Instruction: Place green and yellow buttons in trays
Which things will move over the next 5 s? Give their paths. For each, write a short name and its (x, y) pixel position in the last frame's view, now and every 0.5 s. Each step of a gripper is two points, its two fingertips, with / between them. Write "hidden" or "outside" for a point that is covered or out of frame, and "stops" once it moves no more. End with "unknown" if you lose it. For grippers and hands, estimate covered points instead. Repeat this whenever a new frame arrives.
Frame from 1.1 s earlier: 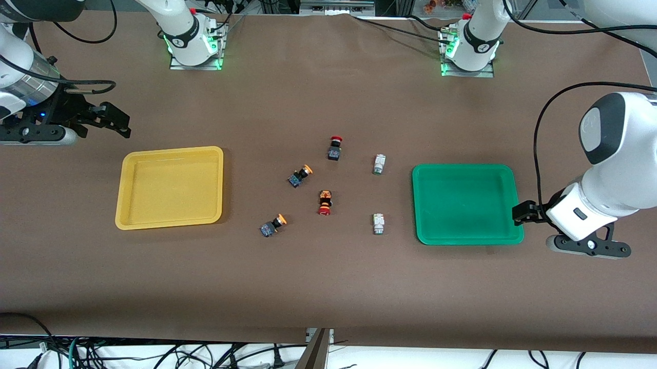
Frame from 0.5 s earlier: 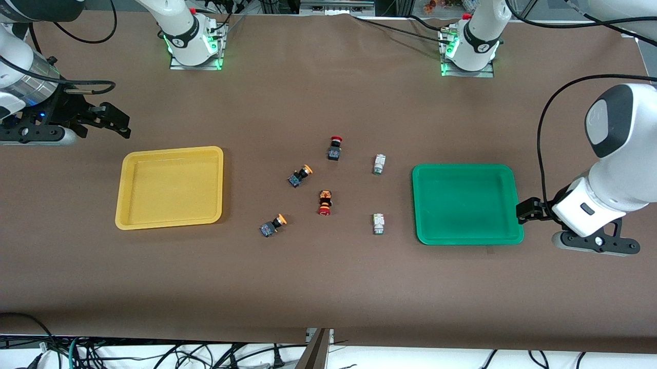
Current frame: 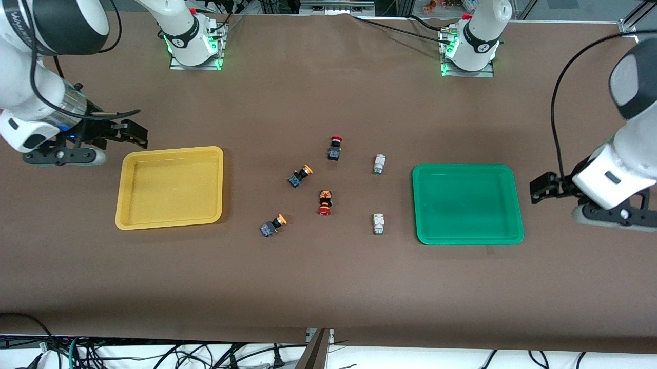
yellow-capped button: (273, 225) (273, 225) (273, 225) (273, 225) (272, 224) (246, 214) (219, 203) (202, 193) (187, 185) stops
robot's left gripper: (534, 199)/(577, 204) (546, 168)/(592, 172) (548, 141)/(594, 145) (481, 166)/(518, 169) (422, 191)/(454, 191) (386, 183)/(414, 186) (370, 163)/(396, 168) (366, 161)/(392, 166) (372, 164)/(386, 166) (391, 174)/(400, 175) (454, 196)/(465, 198)
robot's right gripper: (107, 145)/(145, 145) (156, 155)/(189, 159) (232, 204)/(252, 223) (262, 212)/(276, 234) (269, 211)/(281, 226) (260, 214)/(267, 220) (193, 187)/(202, 192) (186, 179)/(195, 183) (204, 173)/(222, 187) (275, 165)/(288, 182) (296, 166)/(309, 183)

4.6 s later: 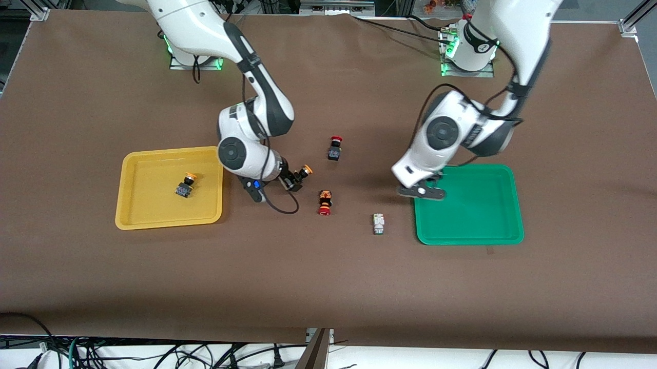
yellow-capped button: (300, 175) (301, 176) (265, 177) (210, 184) (205, 188) stops
white-bodied green button: (378, 223) (378, 223) (378, 223) (378, 223) hidden hidden hidden hidden hidden hidden (491, 198)
robot's left gripper: (405, 179)/(415, 180) (453, 198)/(463, 200) (443, 200)/(460, 202) (399, 203)/(426, 204) (367, 219)/(394, 217) (368, 227)/(393, 225) (373, 227)/(383, 226) (416, 225)/(427, 225) (468, 210)/(479, 212) (483, 201)/(493, 203) (482, 201)/(506, 204)
robot's right gripper: (284, 165)/(297, 183) (299, 166)/(310, 181) (269, 171)/(276, 178) (206, 177)/(215, 181) (199, 182)/(211, 188) (195, 178)/(221, 188) (160, 145)/(191, 152) (114, 120)/(148, 124) (103, 118)/(139, 120) stops

